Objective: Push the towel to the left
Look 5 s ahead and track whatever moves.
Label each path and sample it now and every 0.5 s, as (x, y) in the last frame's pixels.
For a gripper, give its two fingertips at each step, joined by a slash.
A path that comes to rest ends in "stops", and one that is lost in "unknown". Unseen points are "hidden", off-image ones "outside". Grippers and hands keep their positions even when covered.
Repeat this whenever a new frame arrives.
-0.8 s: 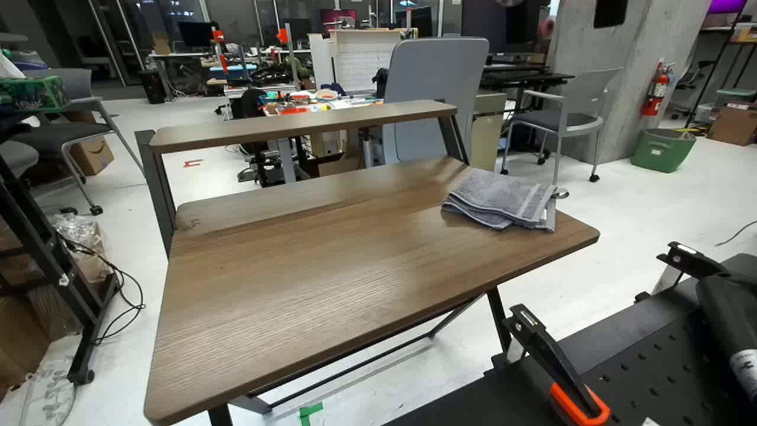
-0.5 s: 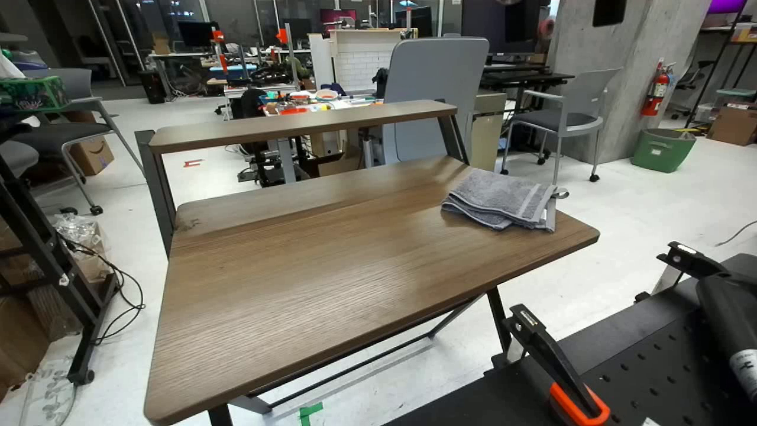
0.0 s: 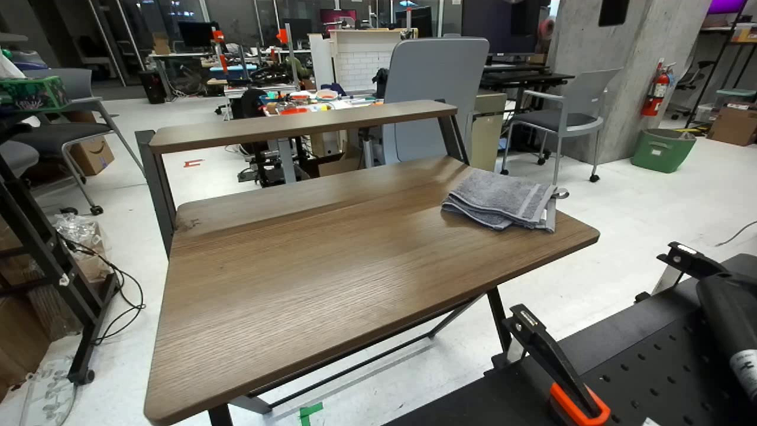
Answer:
gray folded towel: (503, 200) (503, 200) (503, 200) (503, 200) (503, 200) (502, 201) (498, 202) (471, 206) (421, 212) (373, 221) (347, 224)
gripper: (609, 25)/(525, 35) (573, 75)/(504, 74) (545, 130)/(492, 118) (549, 167)/(503, 152) (543, 198)/(499, 182) (519, 203)/(478, 187) (509, 215)/(467, 200) (482, 218)/(440, 206) (433, 223)/(390, 213) (385, 234)/(340, 225) (355, 244)/(308, 238)

